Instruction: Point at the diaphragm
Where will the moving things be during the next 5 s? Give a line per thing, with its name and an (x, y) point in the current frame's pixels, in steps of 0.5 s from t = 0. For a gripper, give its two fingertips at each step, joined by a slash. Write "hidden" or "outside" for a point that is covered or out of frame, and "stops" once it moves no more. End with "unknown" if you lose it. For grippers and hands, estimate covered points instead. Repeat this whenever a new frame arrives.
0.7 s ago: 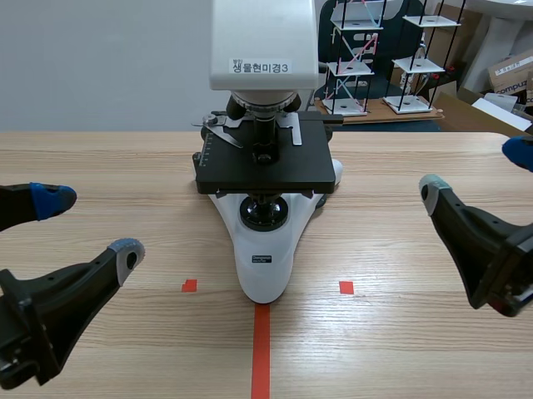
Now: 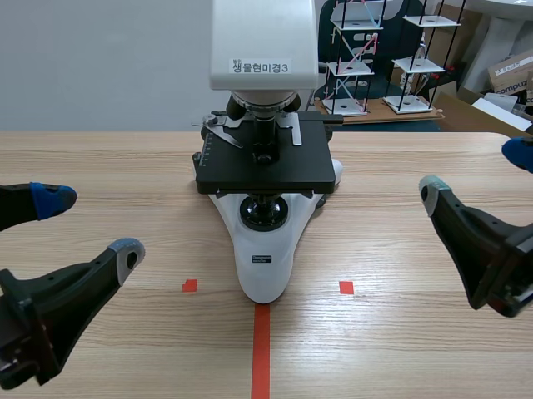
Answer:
robot's left gripper: (72, 203)/(127, 242) (58, 198)/(99, 220) (134, 268)/(134, 268) (149, 293)/(149, 293) (177, 276)/(177, 276) (229, 257)/(229, 257) (229, 232)/(229, 232) (230, 237)/(230, 237) (229, 243)/(229, 243) stops

